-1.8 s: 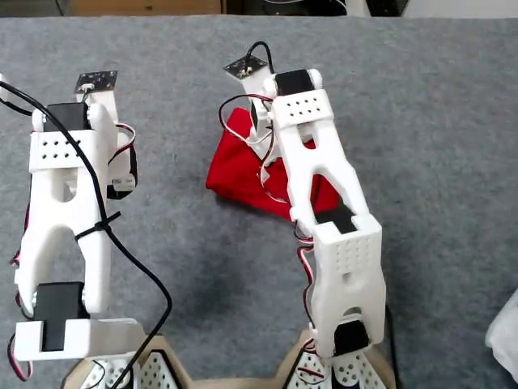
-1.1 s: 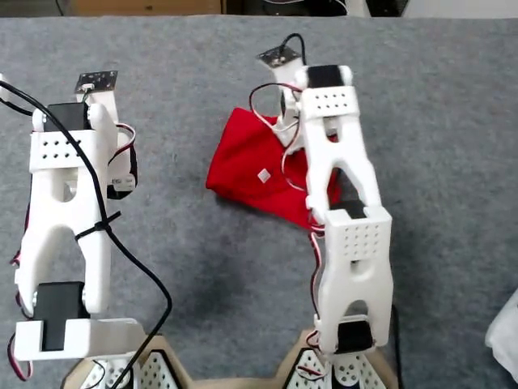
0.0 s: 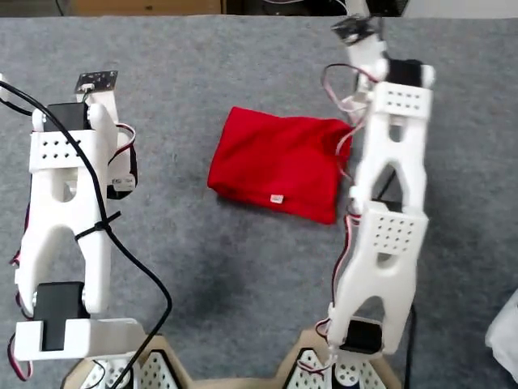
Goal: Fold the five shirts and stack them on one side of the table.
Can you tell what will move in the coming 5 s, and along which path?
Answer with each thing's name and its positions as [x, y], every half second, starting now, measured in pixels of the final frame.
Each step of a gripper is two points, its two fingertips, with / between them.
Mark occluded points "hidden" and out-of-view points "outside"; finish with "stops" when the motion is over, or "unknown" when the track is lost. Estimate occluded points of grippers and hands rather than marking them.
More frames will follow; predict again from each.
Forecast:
left gripper: [107, 197]/[113, 197] [129, 180]/[136, 181] [172, 160]/[181, 162] [206, 148]/[219, 149] [215, 149]/[224, 150] [216, 147]/[224, 149] [204, 135]/[217, 139] [207, 152]/[223, 156] [207, 174]/[224, 178] [207, 178]/[224, 182] [207, 173]/[223, 177]
right gripper: [364, 139]/[372, 137] [350, 132]/[364, 129] [342, 160]/[359, 156] [333, 199]/[352, 194] [341, 206]/[352, 203] [348, 208]/[358, 205] [350, 194]/[367, 190] [338, 145]/[356, 140] [332, 143]/[351, 138] [333, 144]/[351, 140] [337, 147]/[354, 143]

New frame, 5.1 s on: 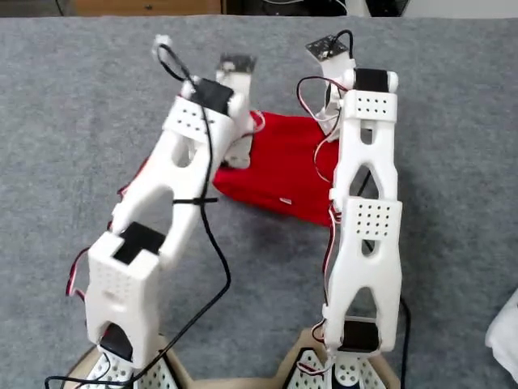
left gripper: [207, 172]/[223, 176] [207, 165]/[224, 169] [214, 192]/[220, 194] [208, 186]/[214, 188] [210, 162]/[221, 165] [213, 151]/[228, 155] [220, 150]/[230, 152] [227, 152]/[233, 154] [218, 148]/[227, 151] [199, 142]/[213, 145] [180, 163]/[191, 166]
right gripper: [338, 148]/[355, 143] [338, 148]/[355, 143] [342, 149]/[348, 147] [349, 146]/[355, 143] [351, 138]/[363, 134] [350, 135]/[367, 131] [338, 155]/[356, 151] [327, 183]/[345, 179] [333, 169]/[351, 165] [331, 180]/[348, 177] [342, 210]/[360, 209]

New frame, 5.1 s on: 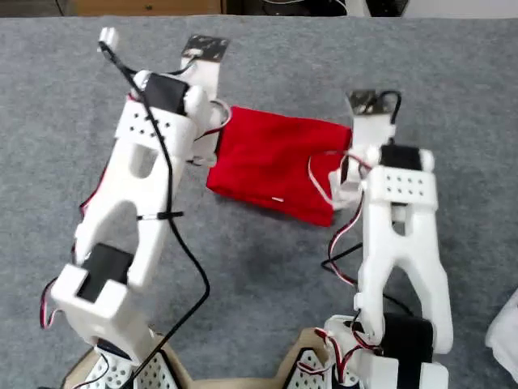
red folded shirt: [279, 164] [279, 164] [279, 164] [279, 164] [279, 164] [279, 160] [298, 148] [302, 137] [300, 129] stops
left gripper: [176, 167]/[186, 170] [171, 177]/[180, 180] stops
right gripper: [344, 216]/[363, 216] [322, 221]/[344, 226] [308, 204]/[331, 224] [302, 203]/[325, 224] [309, 207]/[320, 218] [316, 205]/[321, 211] [343, 182]/[348, 186] [348, 159]/[354, 162] [345, 141]/[354, 145] [341, 132]/[358, 144] [343, 121]/[359, 145]

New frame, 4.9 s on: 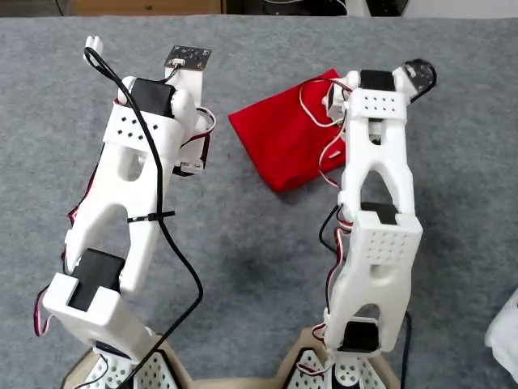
red folded shirt: [300, 130] [300, 130] [300, 130] [300, 129] [325, 127] [397, 151] [495, 211] [516, 263] hidden hidden hidden
left gripper: [171, 177]/[180, 180] [171, 177]/[180, 180] [171, 177]/[180, 180] [171, 177]/[180, 180] [163, 173]/[172, 176] [156, 172]/[165, 174] [152, 172]/[161, 174] [151, 172]/[160, 174] [142, 178]/[151, 181] stops
right gripper: [344, 120]/[359, 143] [340, 124]/[355, 150] [340, 124]/[355, 150] [347, 139]/[351, 145] [370, 122]/[374, 127] [423, 126]/[427, 131] outside outside outside outside outside

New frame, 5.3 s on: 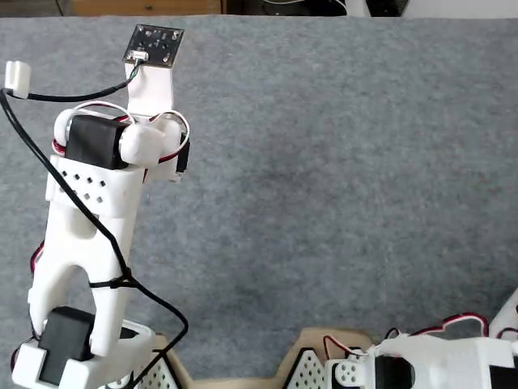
left gripper: [143, 179]/[152, 182] [143, 179]/[152, 182] [143, 179]/[152, 182] [119, 220]/[128, 221] [95, 261]/[103, 261] [95, 288]/[102, 287] [112, 302]/[119, 302] [118, 311]/[125, 312] stops
right gripper: outside outside outside outside [372, 284]/[380, 284] [364, 302]/[372, 301] [359, 317]/[366, 316] stops

